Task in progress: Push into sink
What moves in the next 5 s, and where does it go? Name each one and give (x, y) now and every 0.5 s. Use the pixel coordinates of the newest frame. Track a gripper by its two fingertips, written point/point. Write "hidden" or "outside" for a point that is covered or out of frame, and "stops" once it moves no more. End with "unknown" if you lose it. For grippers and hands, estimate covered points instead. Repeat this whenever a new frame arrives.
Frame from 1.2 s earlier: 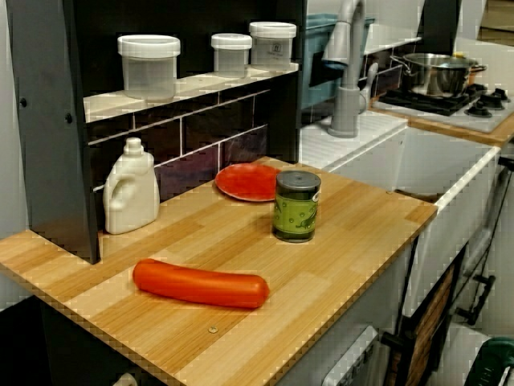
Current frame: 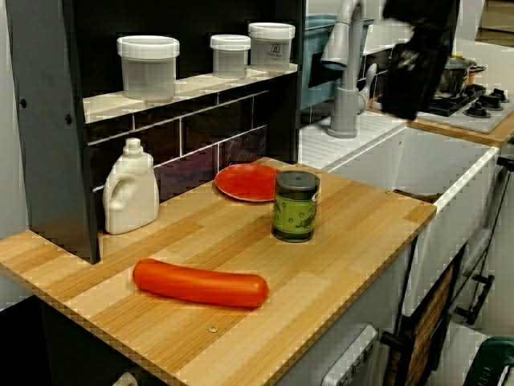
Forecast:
black robot gripper: (398, 117)/(419, 110) (299, 166)/(331, 156) (208, 179)/(249, 170) (226, 192)/(268, 182) (244, 206)/(286, 194) (253, 208)/(295, 196) (255, 202)/(297, 191) (257, 196)/(299, 186) (259, 190)/(301, 181) (261, 184)/(302, 176) (263, 183)/(290, 178)

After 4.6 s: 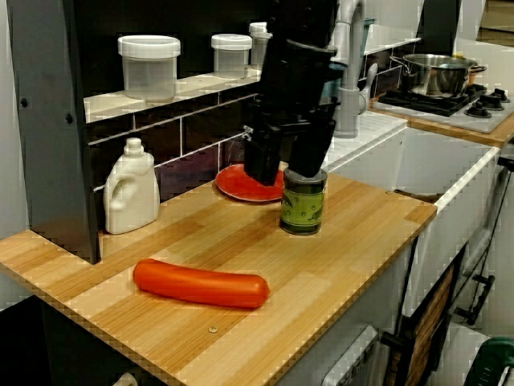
green labeled can: (303, 200) (303, 200) (312, 198) (335, 192) (357, 186) hidden hidden hidden hidden hidden hidden
black robot gripper: (262, 183)/(303, 175) (264, 184)/(286, 179) (278, 189)/(289, 186) (310, 200)/(320, 197) (343, 211)/(351, 208) (383, 206)/(391, 203) (424, 201)/(432, 198) (467, 190)/(475, 187) (493, 181)/(504, 178) (491, 183)/(509, 175) (488, 185)/(512, 173)

